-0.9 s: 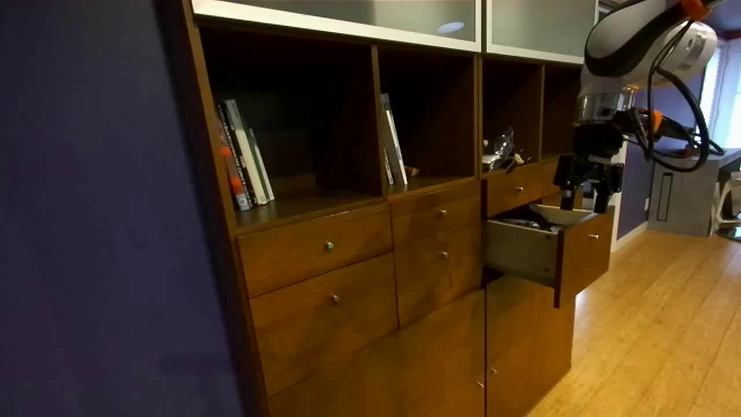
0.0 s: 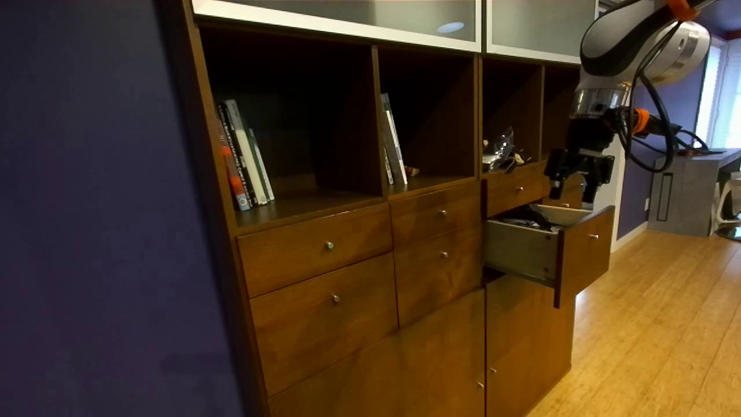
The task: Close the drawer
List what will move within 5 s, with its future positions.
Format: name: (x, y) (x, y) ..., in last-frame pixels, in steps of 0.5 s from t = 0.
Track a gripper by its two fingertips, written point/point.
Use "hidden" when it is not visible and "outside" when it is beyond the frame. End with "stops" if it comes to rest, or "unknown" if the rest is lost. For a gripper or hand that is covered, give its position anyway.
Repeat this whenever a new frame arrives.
wooden drawer with metal knob: (548, 248) (548, 248) (548, 248) (548, 248) (548, 248) (548, 248) (548, 248) (545, 247) (538, 246) (522, 242) (501, 237)
gripper: (586, 202)/(555, 199) (585, 183)/(555, 185) (593, 183)/(565, 190) (592, 183)/(564, 190) (605, 188)/(578, 199) (618, 204)/(597, 217) (615, 214)/(600, 227) (604, 220)/(588, 231) (593, 222)/(575, 230) (565, 221)/(550, 229) (535, 220)/(518, 228)

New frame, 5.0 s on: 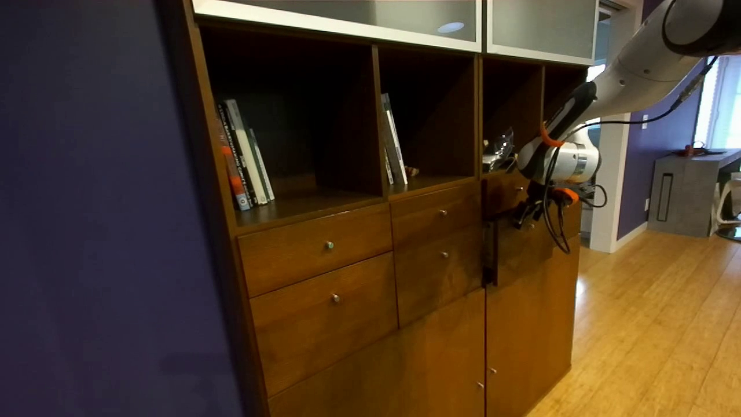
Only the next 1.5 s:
gripper: (535, 220)/(518, 228) (539, 222)/(523, 231) (594, 214)/(576, 227) (639, 190)/(615, 200)

